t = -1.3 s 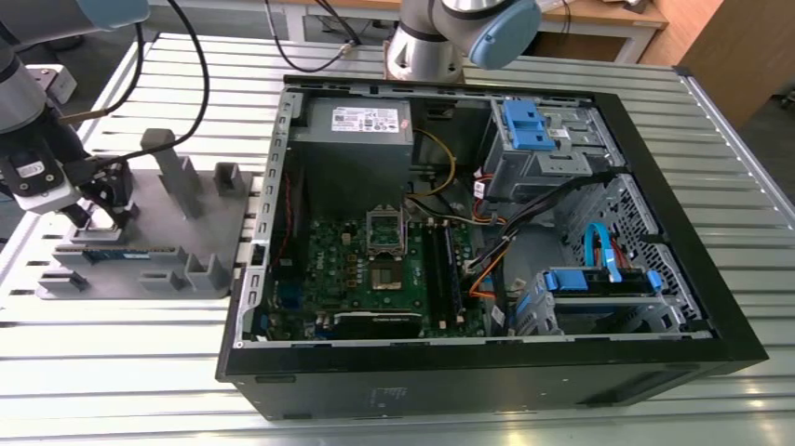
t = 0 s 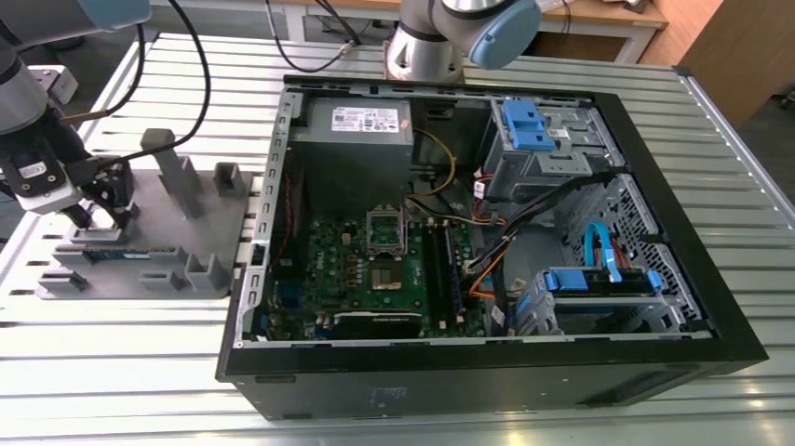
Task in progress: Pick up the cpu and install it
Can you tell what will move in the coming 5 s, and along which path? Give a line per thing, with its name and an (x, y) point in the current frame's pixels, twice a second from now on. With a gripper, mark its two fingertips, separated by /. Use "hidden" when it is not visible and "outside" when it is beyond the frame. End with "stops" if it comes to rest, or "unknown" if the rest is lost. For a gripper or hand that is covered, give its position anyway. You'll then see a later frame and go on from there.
silver square CPU: (102, 222) (102, 222) (101, 221) (99, 218) (98, 216) (96, 214) (92, 209) (88, 203) stops
gripper: (130, 227)/(95, 230) (130, 228)/(96, 230) (128, 228)/(98, 230) (128, 228)/(98, 230) (126, 226)/(96, 228) (122, 221)/(92, 223) (117, 214)/(86, 216) stops

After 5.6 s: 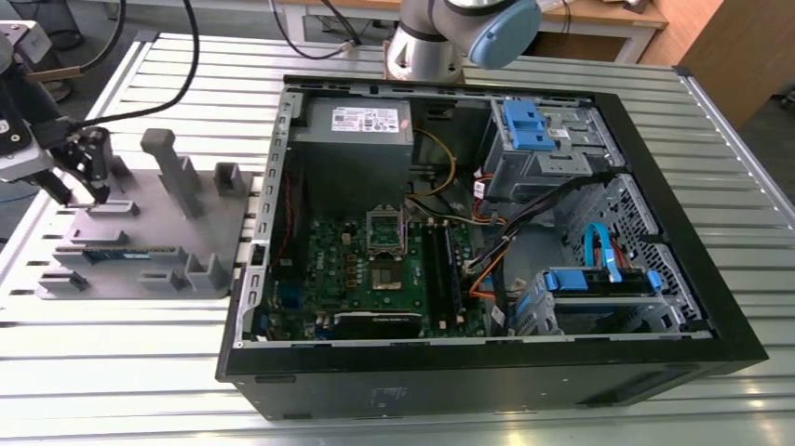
silver square CPU: (82, 197) (76, 190) (72, 184) (71, 183) (67, 178) (61, 172) (52, 163) (46, 156) (44, 154) (42, 151) (39, 147)
gripper: (109, 204)/(76, 206) (103, 197)/(70, 199) (99, 192)/(65, 193) (99, 191)/(65, 193) (96, 188)/(62, 190) (90, 181)/(55, 183) (82, 171)/(46, 173) (76, 163)/(40, 165) (75, 162)/(39, 164) stops

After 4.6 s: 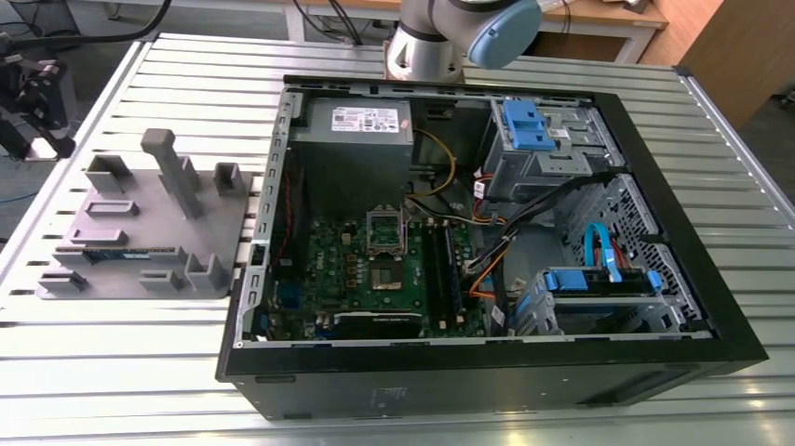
silver square CPU: (41, 150) (39, 147) (37, 144) (35, 142) (34, 141) (33, 140) (32, 139) (29, 136) (26, 133) stops
gripper: (73, 160)/(36, 162) (71, 157)/(34, 159) (68, 154)/(31, 156) (68, 153)/(30, 155) (68, 153)/(30, 155) (68, 153)/(30, 155) (66, 151)/(28, 152) (62, 146)/(23, 148) stops

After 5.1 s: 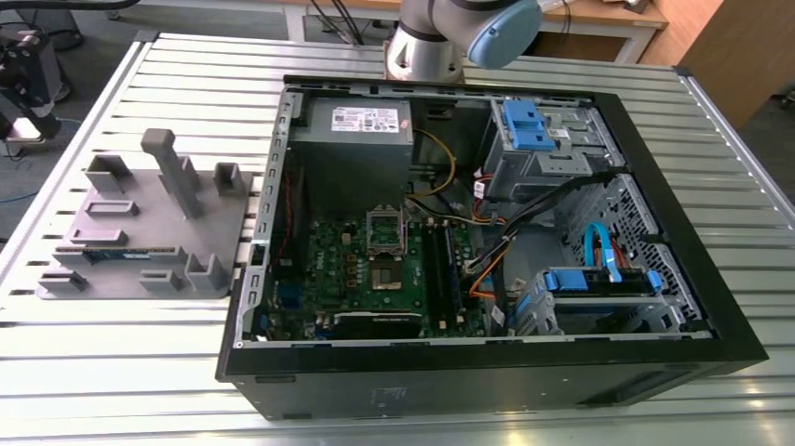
silver square CPU: (24, 130) (22, 127) (20, 125) (17, 123) (17, 122) (16, 120) (15, 119) (14, 118) (13, 117) stops
gripper: (58, 141)/(19, 143) (56, 139)/(17, 141) (54, 136)/(14, 138) (53, 135)/(13, 136) (52, 134)/(13, 136) (51, 132)/(11, 134) (49, 130)/(9, 132) (49, 130)/(9, 131) (48, 129)/(8, 130) stops

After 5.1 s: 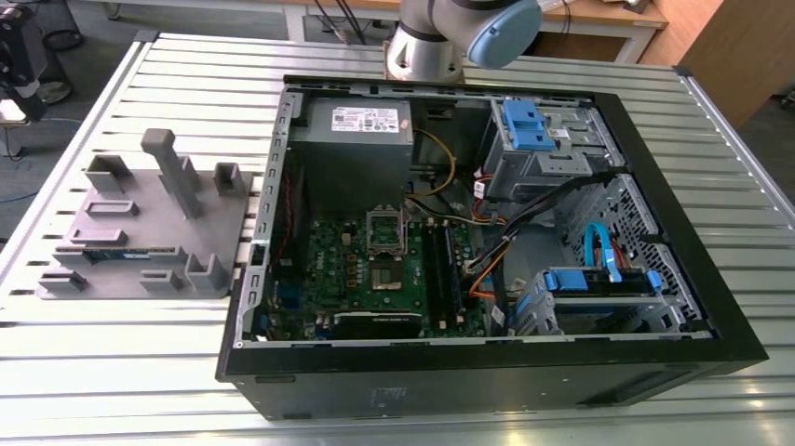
silver square CPU: (9, 113) (7, 110) (5, 108) (4, 106) (4, 105) (12, 105) (21, 106) (29, 107) (37, 107) (45, 107) (51, 108)
gripper: (44, 124)/(4, 126) (42, 122)/(1, 123) (40, 119)/outside (40, 118)/outside (42, 118)/(0, 120) (49, 118)/(8, 120) (57, 118)/(16, 120) (65, 118)/(24, 120) (72, 119)/(31, 120) (79, 119)/(38, 120) (86, 119)/(45, 120)

